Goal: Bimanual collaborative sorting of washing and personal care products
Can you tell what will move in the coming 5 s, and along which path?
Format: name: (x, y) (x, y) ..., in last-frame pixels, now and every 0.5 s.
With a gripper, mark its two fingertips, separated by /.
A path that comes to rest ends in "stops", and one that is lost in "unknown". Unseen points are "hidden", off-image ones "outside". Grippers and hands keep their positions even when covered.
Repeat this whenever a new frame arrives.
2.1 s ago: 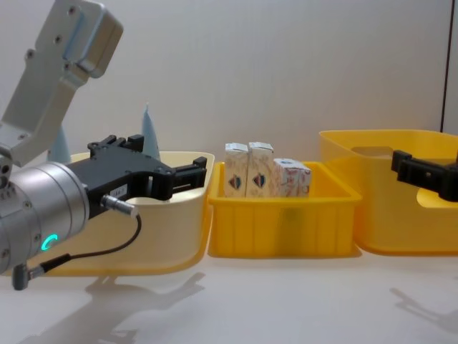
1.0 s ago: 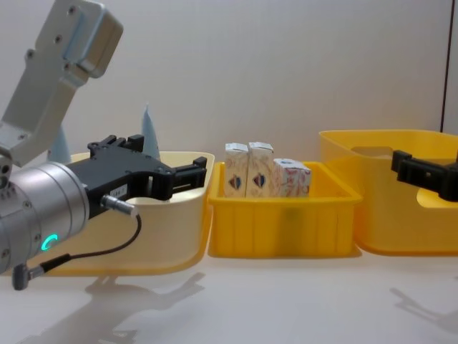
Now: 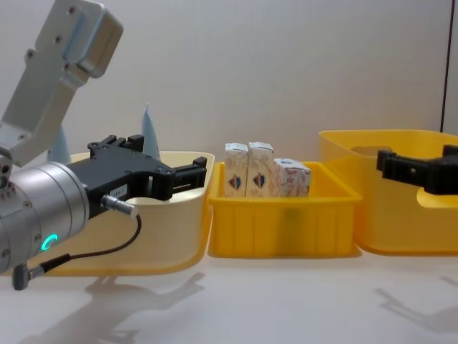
right gripper: (381, 161)/(447, 154) (344, 149)/(410, 147) (308, 138)/(372, 140) (283, 146)/(351, 154) (262, 151)/(331, 158) (254, 147)/(321, 152) (260, 146)/(326, 151) (256, 162)/(322, 167) (260, 168)/(317, 172) (267, 171)/(313, 175) (273, 174)/(310, 176)

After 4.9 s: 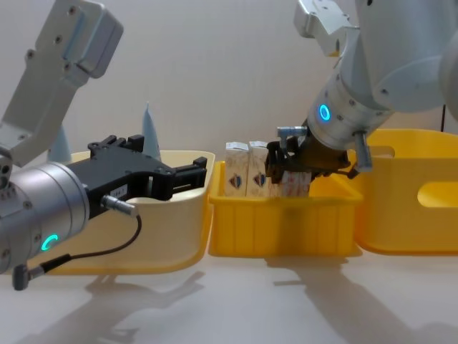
pink-patterned soap box: (291, 199) (290, 199) (275, 163) (287, 94) (348, 34) (401, 46) (381, 89) (386, 190) (384, 190) (379, 190) (379, 190)
left gripper: (203, 172)/(138, 143) (203, 172)/(138, 143) (203, 172)/(138, 143) (203, 172)/(138, 143) (203, 172)/(138, 143) (203, 172)/(138, 143) (203, 172)/(138, 143) (203, 172)/(138, 143) (193, 150)/(129, 118) (180, 123)/(114, 86) (129, 82)/(54, 42)
right gripper: (273, 174)/(310, 176) (273, 175)/(309, 176) (263, 132)/(300, 134) (276, 62)/(313, 64) (337, 2)/(374, 5) (391, 14)/(428, 16) (374, 57)/(410, 59) (351, 69)/(407, 77) (349, 71)/(406, 80) stops

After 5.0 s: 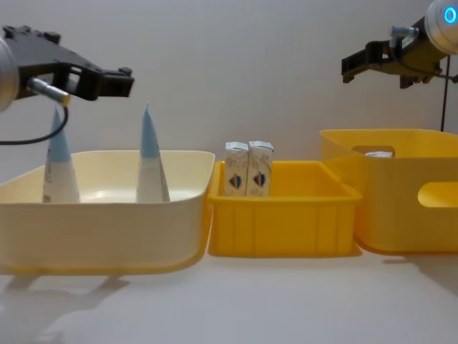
blue and white cleanser tube: (61, 175) (61, 175) (61, 175) (61, 175) (61, 175) (61, 175) (62, 174) (65, 174) (67, 173) (67, 172) (71, 164)
left gripper: (129, 82)/(54, 42) (91, 94)/(11, 61) (85, 129)/(11, 104) (84, 150)/(18, 129) (90, 166)/(29, 145) (94, 172)/(37, 152) (95, 172)/(43, 153) (93, 171)/(49, 155) (88, 168)/(53, 157) (84, 166)/(55, 156) (88, 157)/(58, 148)

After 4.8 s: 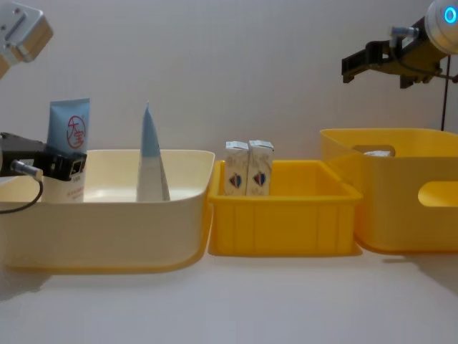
blue and white cleanser tube: (65, 171) (79, 153) (83, 110) (79, 47) (87, 7) hidden hidden hidden (196, 3) (198, 6) (198, 9)
left gripper: (83, 163)/(53, 154) (96, 147)/(66, 138) (99, 105)/(69, 95) (98, 39)/(67, 31) outside outside outside outside outside outside outside
right gripper: (346, 73)/(405, 83) (346, 73)/(405, 83) (346, 73)/(405, 83) (346, 73)/(405, 83) (336, 66)/(394, 75) (309, 52)/(365, 58) (278, 40)/(330, 40) (255, 37)/(301, 26) (239, 42)/(275, 14) (240, 55)/(264, 11) (236, 54)/(254, 5)

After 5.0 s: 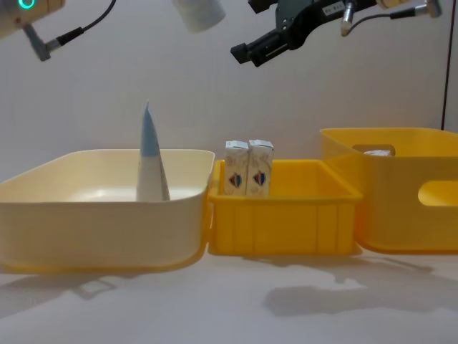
blue and white cleanser tube: (198, 9) (199, 10) (199, 11) (199, 13) (199, 13) (199, 14) (199, 14) (200, 13) (201, 12) (249, 8) (308, 7)
right gripper: (236, 54)/(254, 5) (222, 43)/(244, 1) (205, 36)/(228, 0) (190, 29)/(213, 0) (185, 22)/(206, 0) (183, 19)/(197, 1) (183, 18)/(196, 4) (184, 17)/(197, 3) (185, 16)/(198, 1) (232, 6)/(246, 0) (289, 4)/(304, 0)

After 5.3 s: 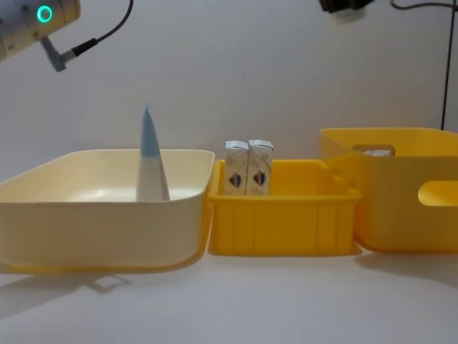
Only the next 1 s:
blue and white cleanser tube: (345, 6) (384, 17) (388, 40)
right gripper: (325, 4)/(341, 0) (367, 37)/(383, 27) (373, 76)/(391, 67)

